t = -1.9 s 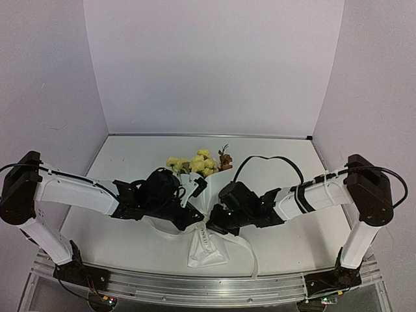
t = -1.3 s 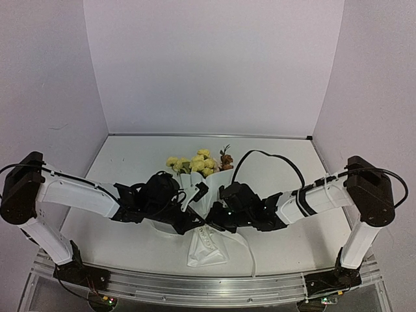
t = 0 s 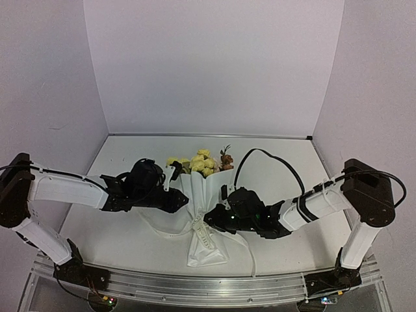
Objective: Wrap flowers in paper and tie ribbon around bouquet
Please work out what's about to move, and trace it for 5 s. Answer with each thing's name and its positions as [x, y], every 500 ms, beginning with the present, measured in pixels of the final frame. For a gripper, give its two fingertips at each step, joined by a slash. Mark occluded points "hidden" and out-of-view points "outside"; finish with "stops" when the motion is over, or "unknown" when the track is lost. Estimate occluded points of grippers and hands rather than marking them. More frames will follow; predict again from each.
left gripper: [189, 199]/[187, 202] [197, 214]/[195, 218] [201, 215]/[198, 218] [203, 213]/[200, 217] [202, 213]/[199, 216] [200, 213]/[198, 216] [201, 213]/[199, 216] [201, 213]/[199, 216] [199, 210]/[197, 214] [195, 208]/[193, 211] [187, 205]/[185, 209]
right gripper: [203, 218]/[205, 221] [203, 218]/[205, 221] [204, 220]/[206, 224] [204, 222]/[206, 225] [201, 222]/[204, 225] [201, 221]/[203, 224] [202, 234]/[204, 238] [199, 239]/[202, 242] [206, 236]/[209, 241] [215, 234]/[218, 240] [224, 234]/[226, 239]

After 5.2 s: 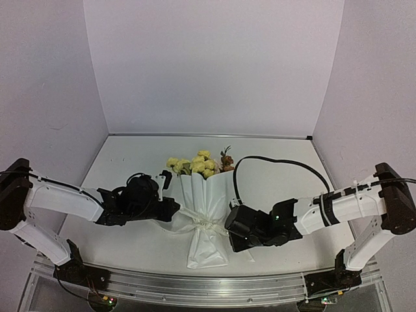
cream printed ribbon: [200, 225] [197, 224] [192, 224] [186, 224] [184, 224] stops
left gripper: [180, 205]/[179, 209] [167, 208]/[165, 211] [161, 209]/[159, 212] [157, 210]/[156, 213] [154, 212]/[153, 215] [152, 213]/[151, 216] [150, 212]/[149, 215] [148, 209]/[147, 211] [151, 209]/[150, 212] stops
right gripper: [229, 235]/[231, 239] [233, 235]/[235, 239] [235, 234]/[236, 239] [236, 233]/[237, 238] [238, 232]/[238, 237] [240, 231]/[239, 235] [240, 230]/[239, 234] [242, 229]/[242, 237] [231, 231]/[233, 239] [223, 234]/[225, 242] [222, 234]/[224, 243]

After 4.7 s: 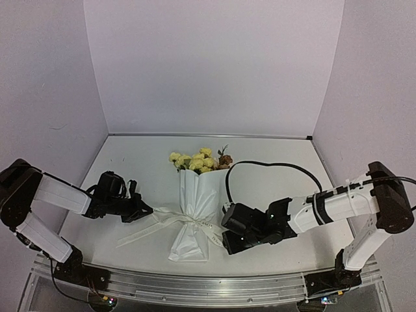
right gripper: [222, 235]/[225, 244] [221, 234]/[224, 242] [220, 234]/[222, 240] [224, 232]/[225, 238] [230, 229]/[231, 235] [231, 229]/[232, 236] [229, 229]/[231, 238] [219, 231]/[222, 242] [211, 232]/[214, 240] [214, 231]/[216, 237] [228, 232]/[230, 237]

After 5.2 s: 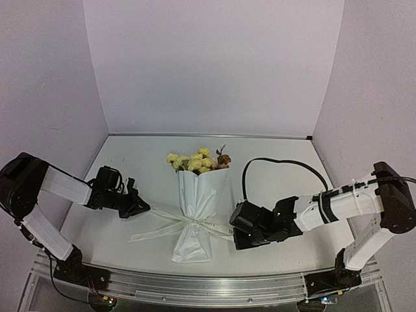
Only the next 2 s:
left gripper: [151, 207]/[150, 209] [149, 207]/[148, 210] [149, 205]/[146, 209] [150, 170]/[135, 181] [142, 133]/[128, 144]
right gripper: [233, 233]/[235, 237] [246, 235]/[247, 239] [244, 233]/[246, 238] [233, 211]/[239, 222] [254, 173]/[260, 186]

